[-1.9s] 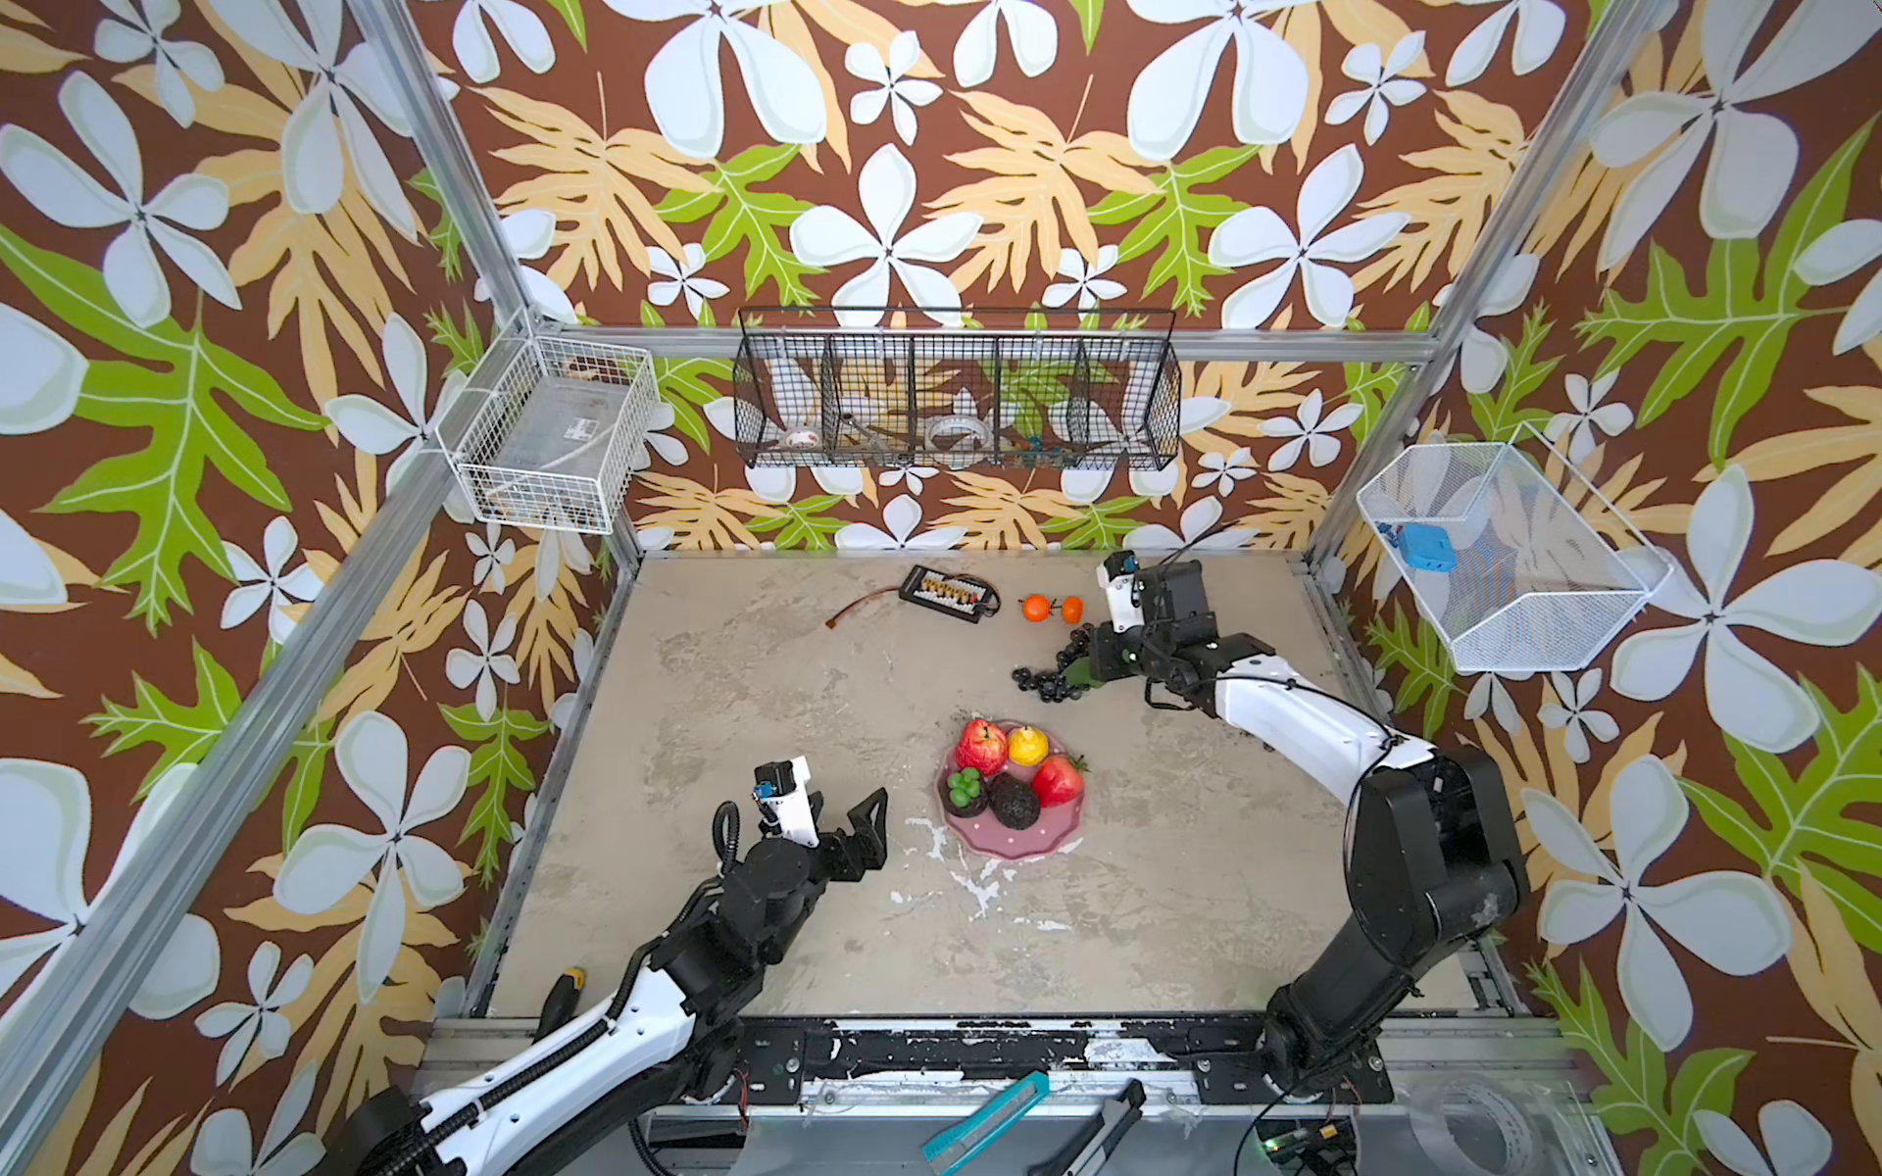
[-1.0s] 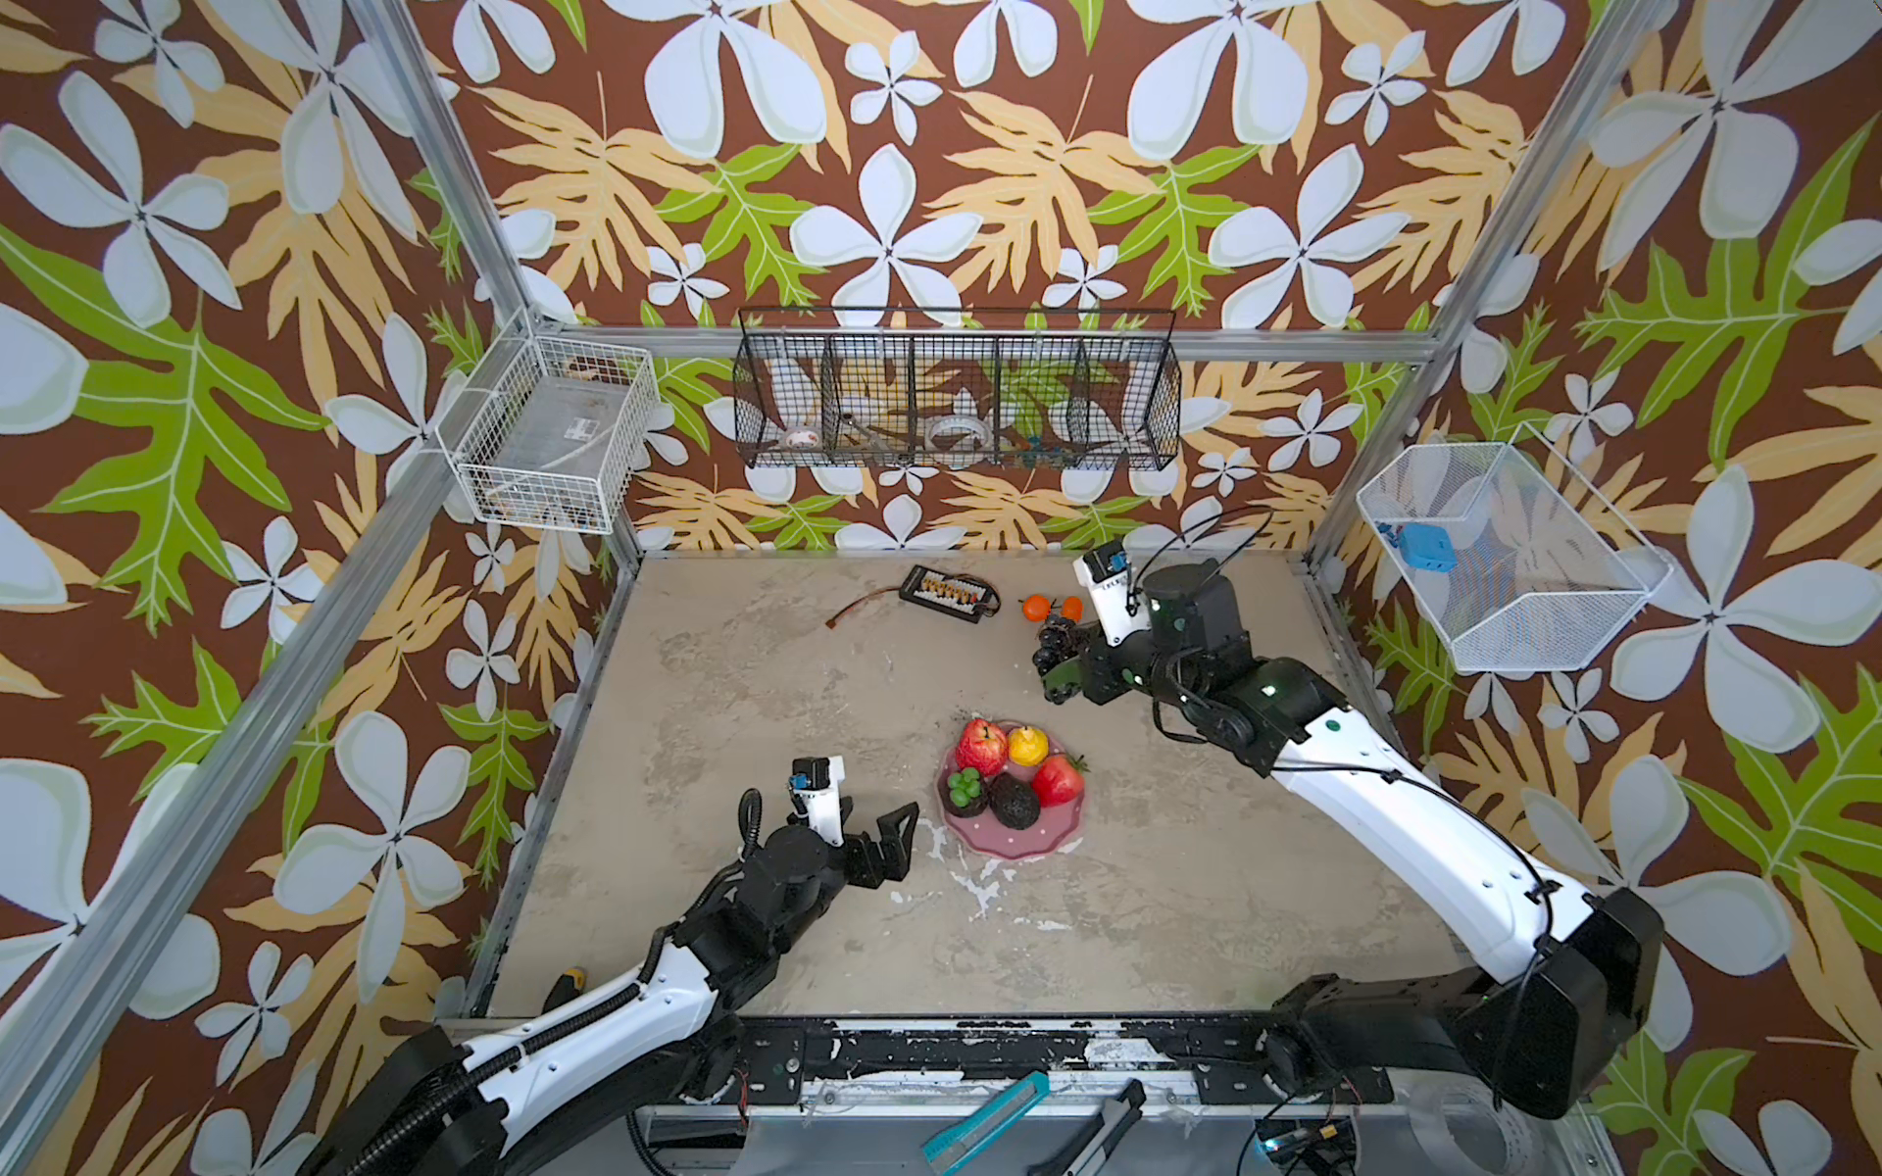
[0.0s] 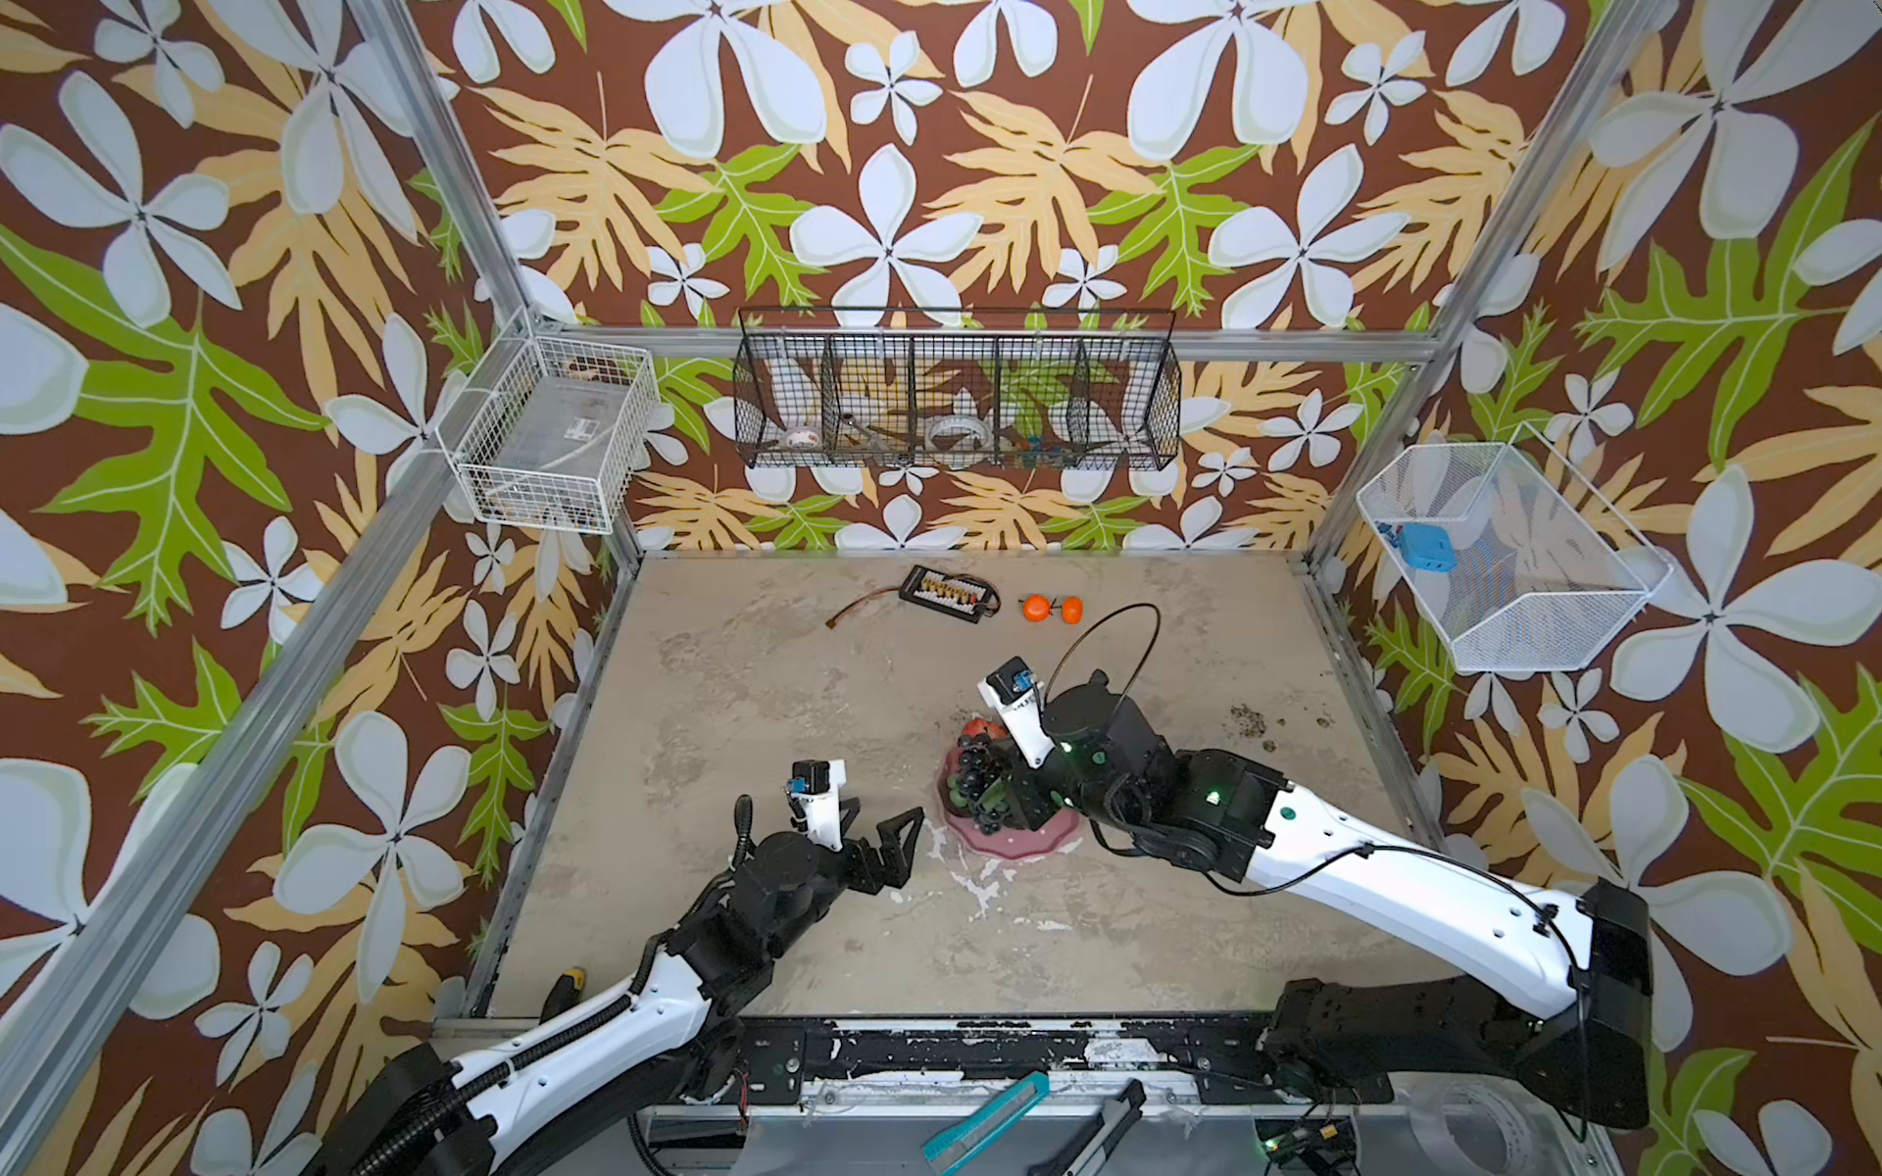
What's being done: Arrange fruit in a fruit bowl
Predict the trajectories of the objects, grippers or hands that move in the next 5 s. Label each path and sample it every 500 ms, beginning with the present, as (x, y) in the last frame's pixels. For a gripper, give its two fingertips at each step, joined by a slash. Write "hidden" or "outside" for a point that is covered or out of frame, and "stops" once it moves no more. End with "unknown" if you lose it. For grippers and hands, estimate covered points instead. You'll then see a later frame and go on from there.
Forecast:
bunch of dark grapes: (985, 776) (996, 794) (1007, 812) (1017, 817) (1028, 821) stops
robot's right gripper: (990, 750)/(992, 748) (995, 767)/(997, 765) (1019, 779)/(1021, 777) (1053, 782)/(1055, 780) (1066, 779)/(1068, 778) (1052, 767)/(1055, 766) (1030, 767)/(1033, 766) (1021, 769)/(1023, 768) (1019, 767)/(1038, 756) (1027, 769)/(1053, 752) (1027, 765)/(1065, 743)

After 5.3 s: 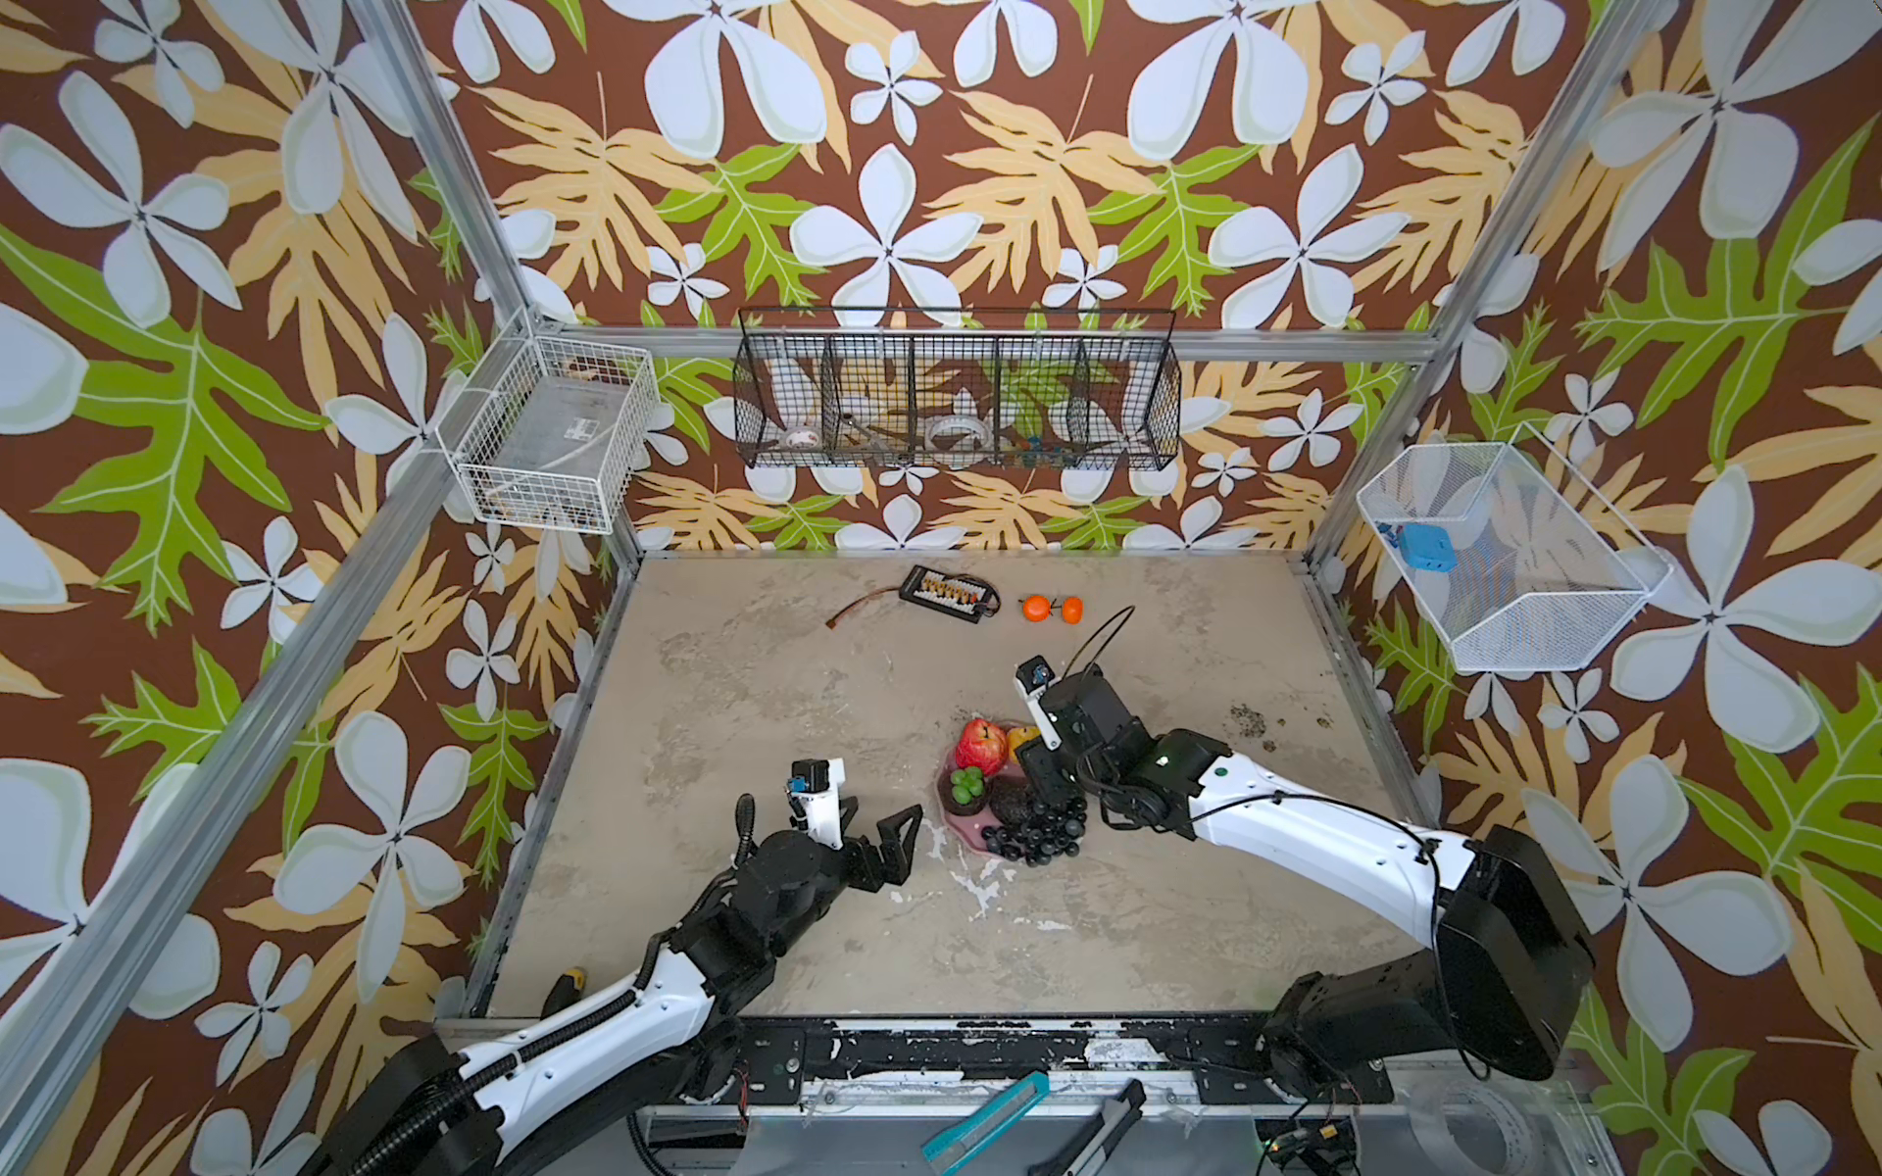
pair of small oranges: (1053, 609) (1053, 609) (1053, 609) (1053, 609) (1053, 609) (1053, 609) (1057, 617) (1064, 638) stops
robot's right gripper: (1020, 755)/(1061, 730) (1042, 715)/(1088, 695) (1081, 653)/(1121, 648) (1067, 594)/(1090, 590) (1052, 586)/(1068, 583) (1050, 591)/(1062, 588) (1048, 597)/(1057, 595) (1052, 619)/(1063, 617) (1059, 623)/(1073, 620) (1061, 623)/(1068, 622) (1062, 641)/(1069, 639)

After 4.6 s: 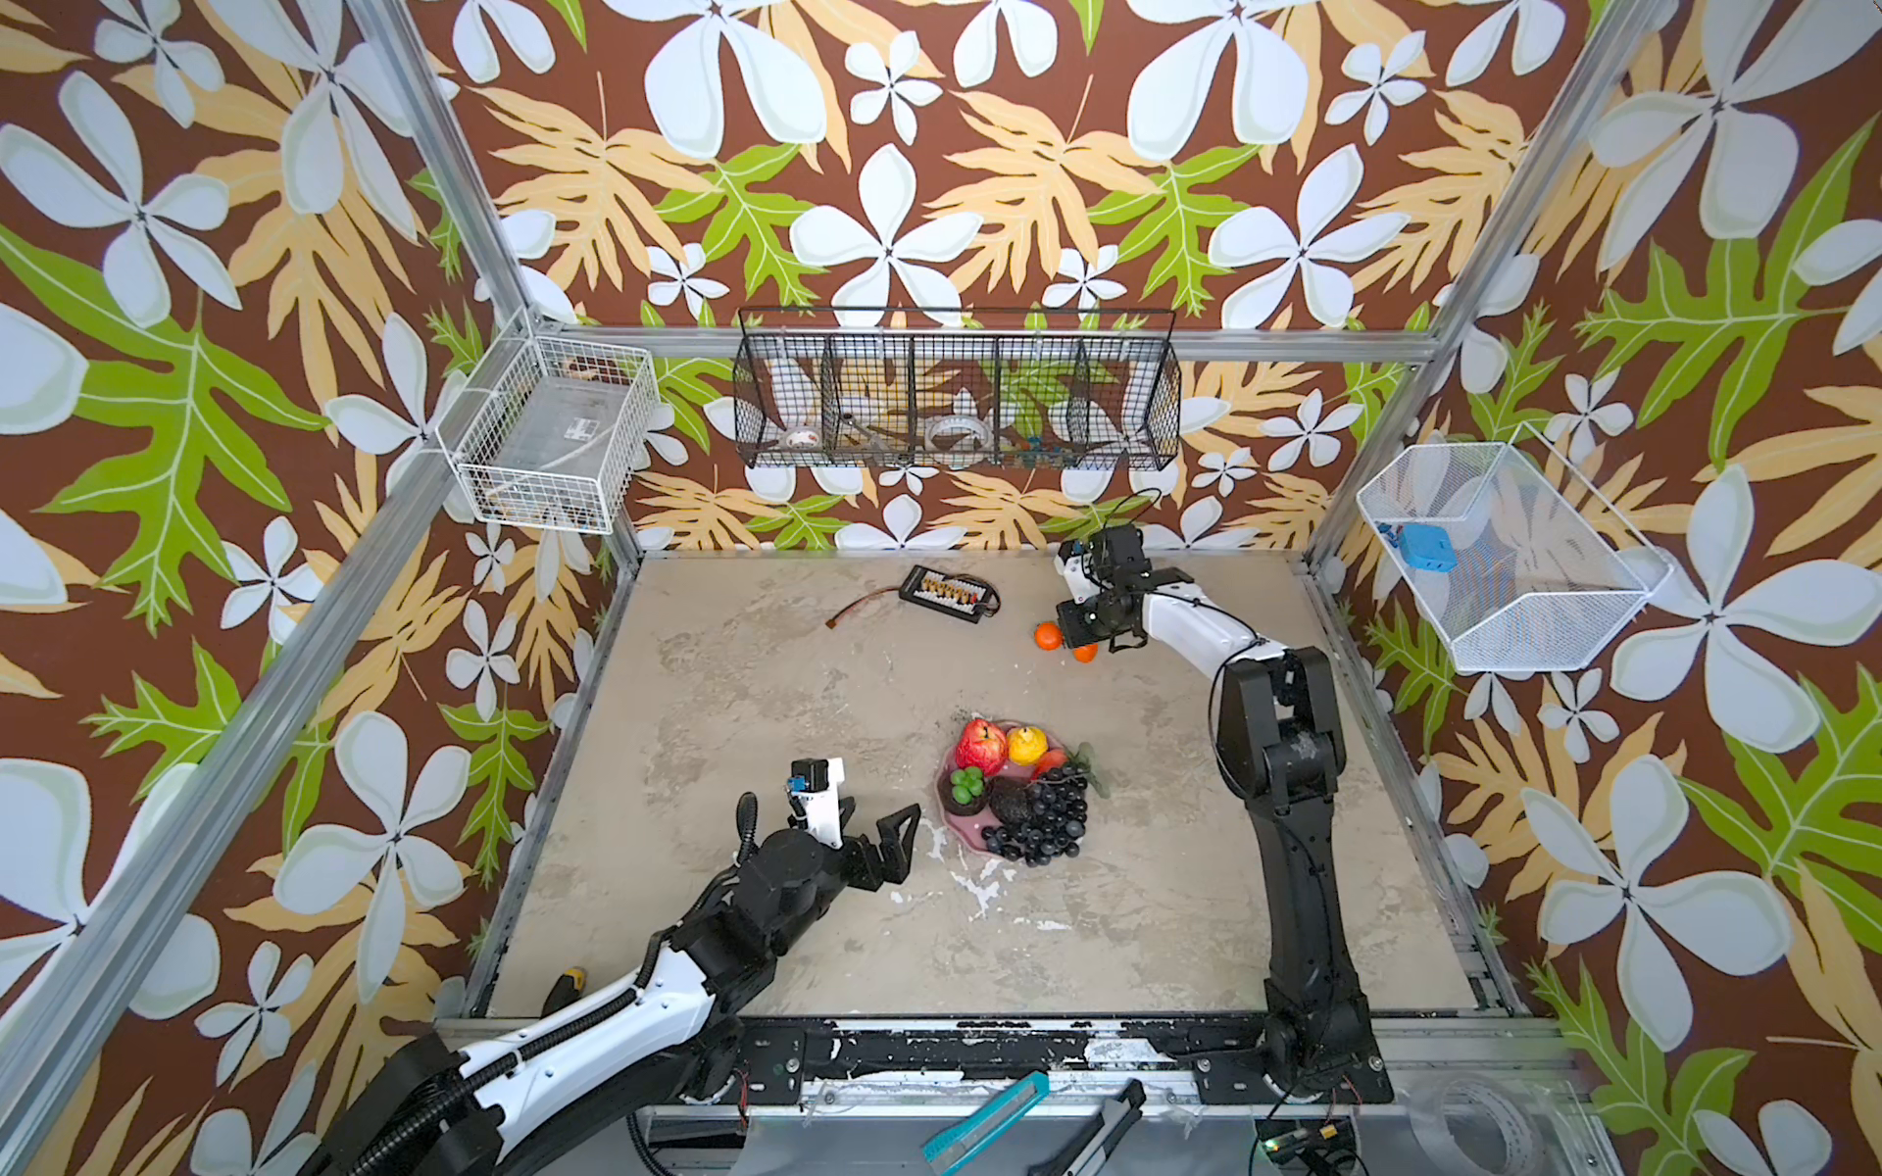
robot's right gripper: (1061, 629)/(1068, 627) (1062, 642)/(1069, 640) (1067, 649)/(1072, 647) (1075, 646)/(1077, 646) (1064, 647)/(1066, 646) (1071, 657)/(1075, 656) (1083, 653)/(1095, 649) (1083, 647)/(1093, 644) (1082, 660)/(1090, 657) (1085, 664)/(1086, 663) (1092, 649)/(1095, 649)

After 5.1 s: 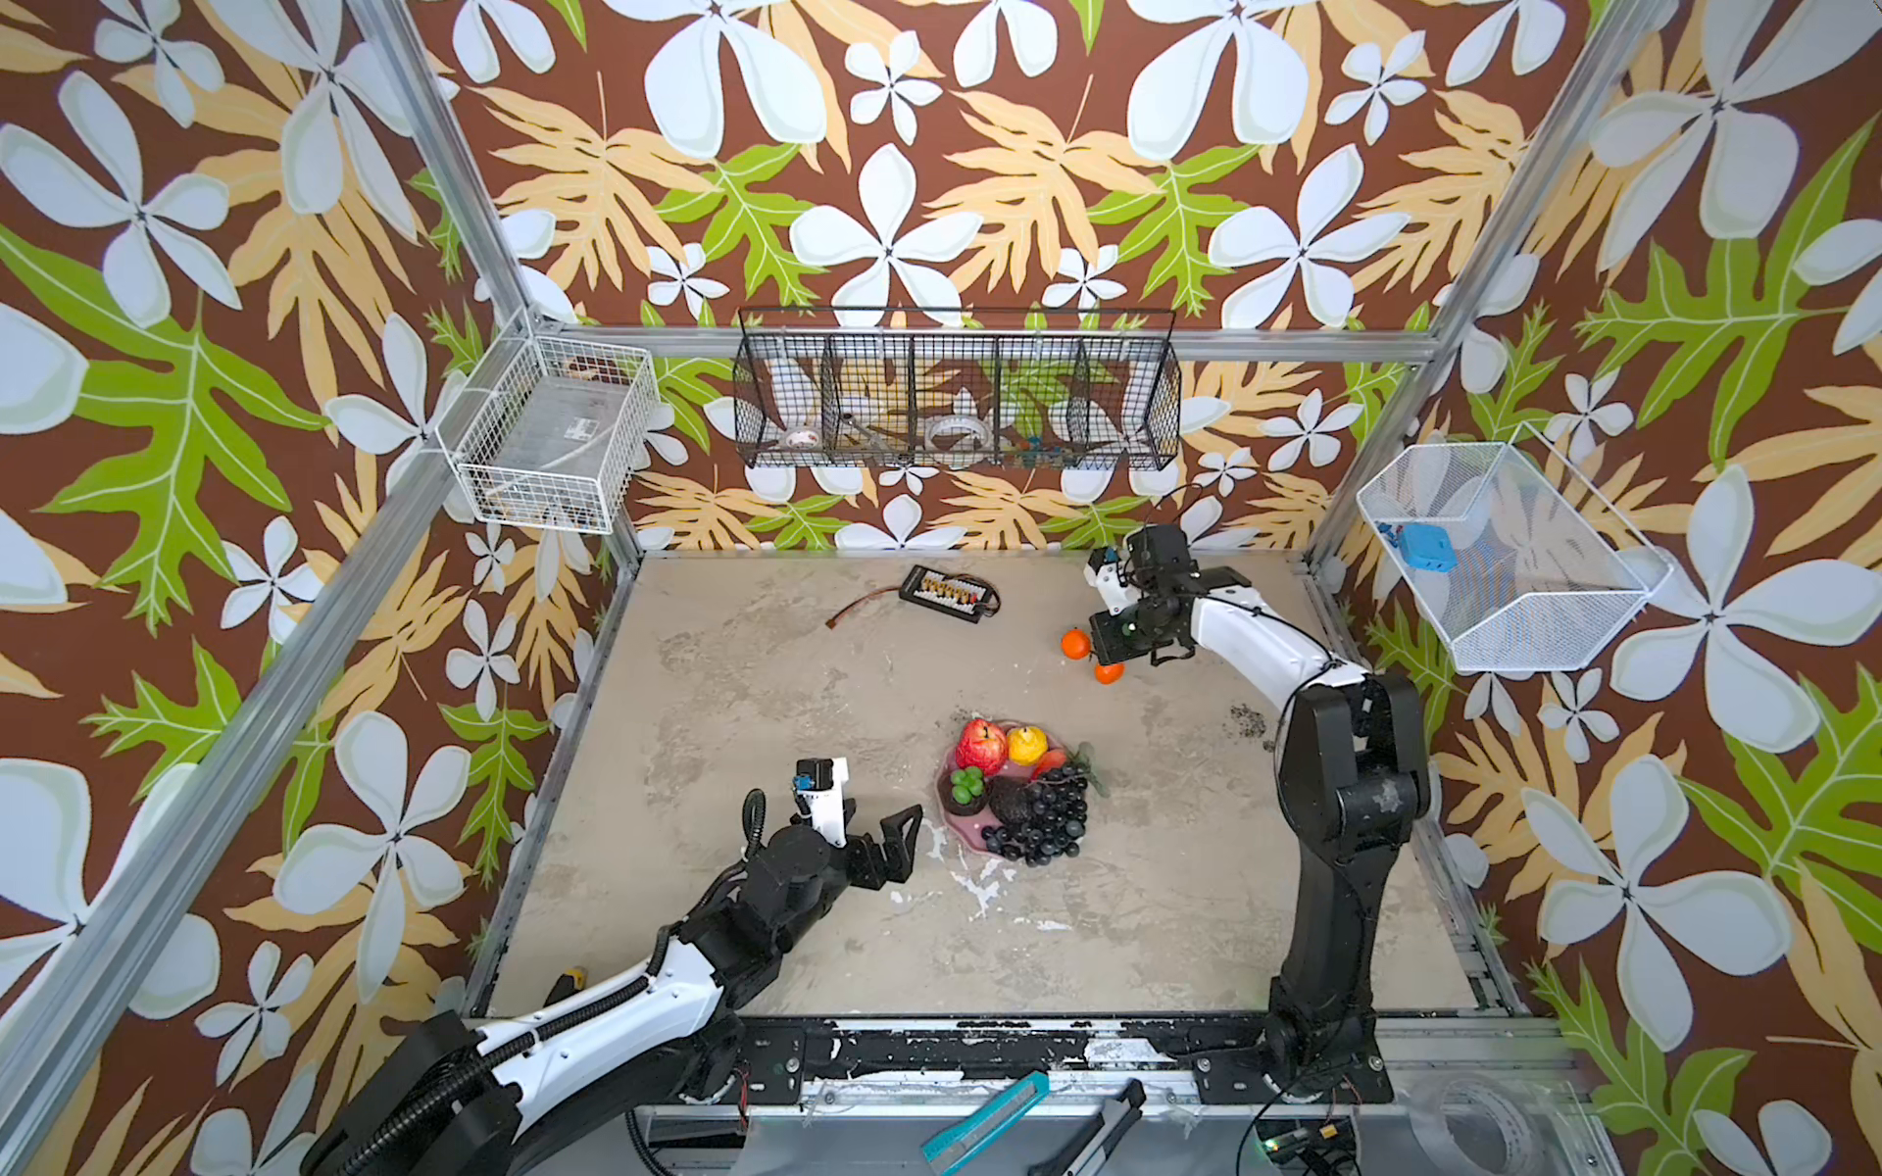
pair of small oranges: (1091, 656) (1056, 650) (1000, 726) (991, 748) (979, 764) stops
robot's left gripper: (855, 803)/(919, 810) (855, 799)/(919, 806) (849, 795)/(913, 801) (845, 796)/(909, 801) (844, 796)/(909, 801) (844, 796)/(909, 801) (844, 796)/(909, 801) (843, 795)/(908, 800) (835, 782)/(901, 781) (745, 743)/(819, 713) (692, 745)/(772, 720)
robot's right gripper: (1094, 647)/(1096, 646) (1060, 638)/(1062, 637) (1006, 707)/(1008, 705) (1005, 743)/(1007, 741) (989, 755)/(990, 752) (983, 754)/(985, 753) (982, 755)/(988, 750) (982, 754)/(995, 742) (1038, 696)/(1079, 674) (1231, 665)/(1313, 691) (1233, 706)/(1311, 731)

